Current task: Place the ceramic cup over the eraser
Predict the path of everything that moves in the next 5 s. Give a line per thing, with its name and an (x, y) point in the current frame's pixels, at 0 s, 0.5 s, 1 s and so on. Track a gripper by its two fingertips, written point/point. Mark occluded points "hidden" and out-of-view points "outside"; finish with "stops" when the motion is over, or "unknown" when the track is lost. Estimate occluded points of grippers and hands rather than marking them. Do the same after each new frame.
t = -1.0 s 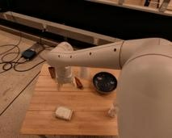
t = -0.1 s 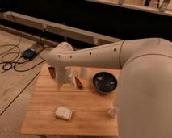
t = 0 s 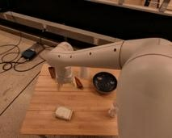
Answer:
robot's right gripper: (60, 91)/(76, 89) (60, 91)/(76, 89) (60, 91)/(76, 89) (60, 88)/(77, 86) (64, 77)/(80, 75) (68, 69)/(83, 66) (71, 67)/(85, 65) (75, 67)/(88, 65) (77, 66)/(90, 64) (78, 68)/(90, 66) (79, 69)/(88, 68)

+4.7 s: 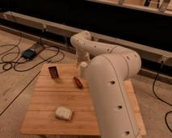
white cup: (84, 70) (84, 70) (83, 70) (82, 68) (76, 67) (69, 66) (62, 65) (55, 64) (51, 63) (50, 63) (52, 65)
robot's right gripper: (77, 69)/(90, 67) (81, 69)/(87, 68) (84, 68)/(85, 67) (81, 65)/(82, 65) (76, 64)/(77, 64) (68, 63)/(69, 62) (59, 61)/(60, 60) (53, 60)/(54, 59) (49, 58)/(50, 58) (49, 58)/(49, 58) (49, 61)/(50, 60)

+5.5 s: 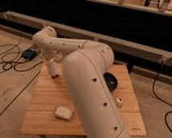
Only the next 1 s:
robot's right gripper: (51, 64)/(53, 63) (49, 70)/(59, 63) (46, 71)/(60, 61)

